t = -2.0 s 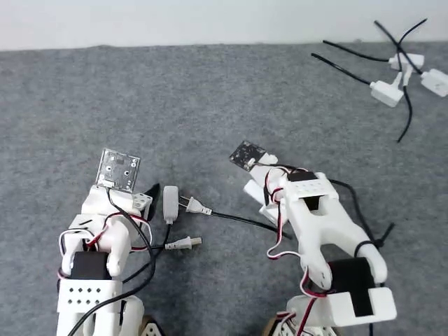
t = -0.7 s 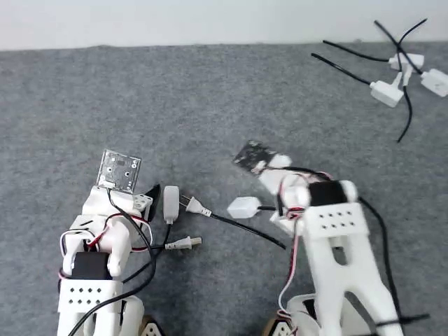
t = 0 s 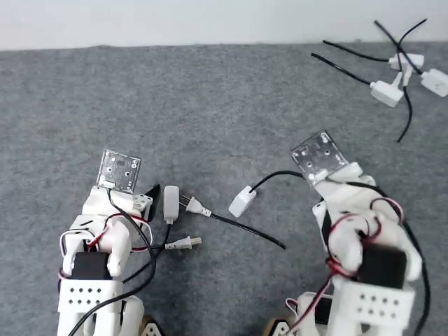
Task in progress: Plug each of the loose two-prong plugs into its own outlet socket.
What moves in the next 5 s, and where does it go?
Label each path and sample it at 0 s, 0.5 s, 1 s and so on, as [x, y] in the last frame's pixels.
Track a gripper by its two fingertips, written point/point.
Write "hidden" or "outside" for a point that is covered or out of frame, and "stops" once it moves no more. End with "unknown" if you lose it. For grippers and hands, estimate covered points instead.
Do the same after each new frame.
white outlet socket with black cord: [263, 192] [270, 228] hidden hidden hidden hidden [269, 230] [269, 230] [269, 230] hidden hidden
left gripper: [130, 181]/[159, 184] [130, 181]/[159, 184] [118, 179]/[149, 180] [106, 177]/[138, 175] [94, 175]/[128, 171] [94, 175]/[128, 170] [94, 175]/[127, 170] [94, 175]/[127, 170] [94, 175]/[127, 170] [118, 180]/[149, 182] [141, 186]/[170, 194]
right gripper: [329, 194]/[335, 190] [314, 196]/[343, 176] [275, 206]/[300, 184] [237, 216]/[257, 193] [199, 225]/[214, 202] [198, 220]/[210, 202] [200, 216]/[209, 202] [205, 214]/[211, 204] [209, 211]/[214, 205] [205, 212]/[208, 206] [200, 213]/[203, 206]

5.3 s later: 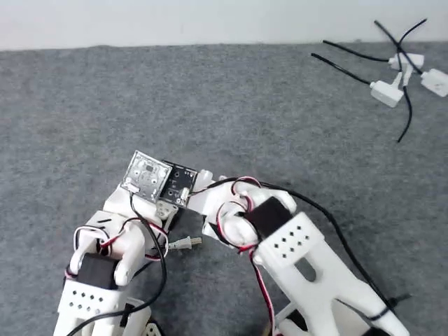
left gripper: [155, 189]/[183, 202] [160, 187]/[185, 204] [165, 184]/[186, 207] [167, 182]/[187, 210] [161, 184]/[183, 212] [154, 186]/[179, 214] [152, 188]/[180, 217] [159, 189]/[189, 219] [162, 189]/[194, 218] [161, 186]/[193, 213] [161, 188]/[194, 214]
right gripper: [197, 213]/[200, 207] [194, 216]/[197, 209] [191, 218]/[194, 211] [189, 221]/[192, 214] [191, 221]/[194, 214] [193, 221]/[196, 214] [193, 221]/[196, 214] [192, 221]/[195, 214] [190, 221]/[193, 214] [187, 220]/[190, 213] [185, 218]/[189, 211]

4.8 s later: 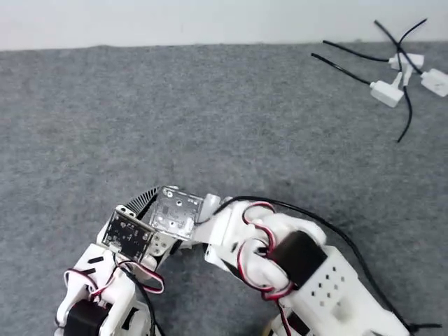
white two-prong plug with black cord: hidden hidden [195, 210] [193, 212] [191, 214] [186, 219] [183, 220] [175, 209] [165, 194] [137, 195] hidden
left gripper: [158, 186]/[193, 212] [165, 191]/[197, 216] [152, 189]/[186, 209] [119, 183]/[154, 191] [83, 178]/[118, 172] [69, 176]/[103, 164] [68, 175]/[102, 164] [68, 175]/[102, 164] [69, 176]/[103, 164] [74, 169]/[112, 162] [85, 156]/[126, 161]
right gripper: [186, 218]/[189, 211] [184, 218]/[188, 210] [187, 218]/[194, 203] [190, 218]/[198, 199] [193, 218]/[199, 195] [192, 215]/[198, 195] [190, 208]/[194, 198] [188, 202]/[190, 196] [186, 197]/[187, 191] [160, 200]/[161, 194] [155, 188]/[157, 181]

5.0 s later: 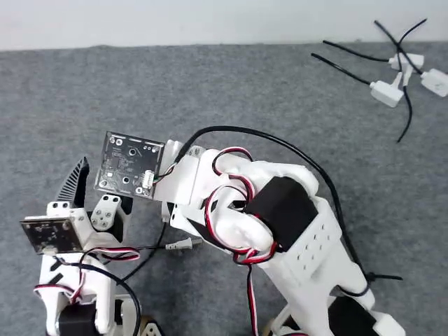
white two-prong plug with black cord: hidden hidden hidden [152, 162] [126, 165] [163, 176] [177, 182] hidden hidden hidden hidden
left gripper: [85, 156]/[126, 161] [53, 171]/[90, 154] [88, 172]/[124, 164] [117, 172]/[153, 174] [122, 170]/[164, 182] [116, 164]/[158, 179] [121, 165]/[162, 177] [130, 172]/[169, 184] [140, 179]/[176, 192] stops
right gripper: [155, 188]/[157, 181] [160, 183]/[162, 177] [164, 176]/[166, 169] [163, 171]/[166, 164] [144, 176]/[147, 170] [164, 190]/[168, 185] [174, 197]/[178, 192] [162, 191]/[166, 186] [146, 183]/[150, 178] [143, 179]/[147, 174] [150, 178]/[154, 172]

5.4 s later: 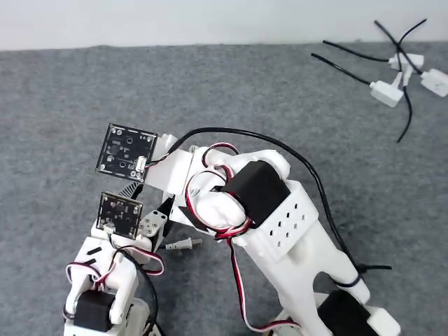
left gripper: [142, 178]/[177, 190] [142, 176]/[176, 187] [143, 174]/[180, 183] [131, 170]/[169, 175] [131, 168]/[168, 174] stops
right gripper: [156, 177]/[160, 171] [164, 174]/[167, 169] [200, 164]/[204, 158] [230, 179]/[233, 173] [263, 206]/[263, 200] [268, 213]/[267, 207] [256, 213]/[256, 207] [243, 214]/[243, 208] [231, 215]/[231, 209] [221, 216]/[221, 210] [224, 214]/[224, 208]

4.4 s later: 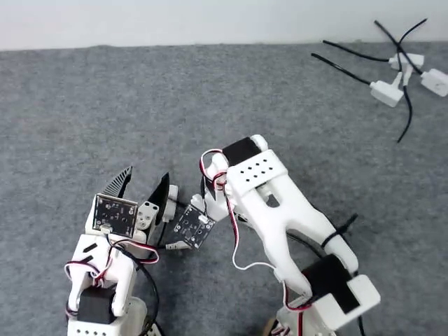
white two-prong plug with black cord: [221, 214] [225, 213] [228, 209] [221, 216] hidden hidden hidden hidden hidden hidden [171, 213]
left gripper: [132, 165]/[168, 172] [132, 165]/[168, 172] [132, 165]/[168, 172] [132, 165]/[168, 172] [146, 170]/[179, 184] [160, 174]/[190, 195] [171, 178]/[199, 204] [170, 179]/[197, 205] [168, 179]/[196, 205] [165, 179]/[194, 204] [162, 179]/[193, 204]
right gripper: [221, 216]/[221, 210] [224, 215]/[224, 209] [225, 210]/[225, 204] [209, 216]/[209, 210] [200, 221]/[200, 214] [190, 225]/[190, 218] [182, 228]/[182, 222] [181, 227]/[181, 221] [180, 226]/[180, 220] [178, 225]/[178, 219] [183, 221]/[183, 215]

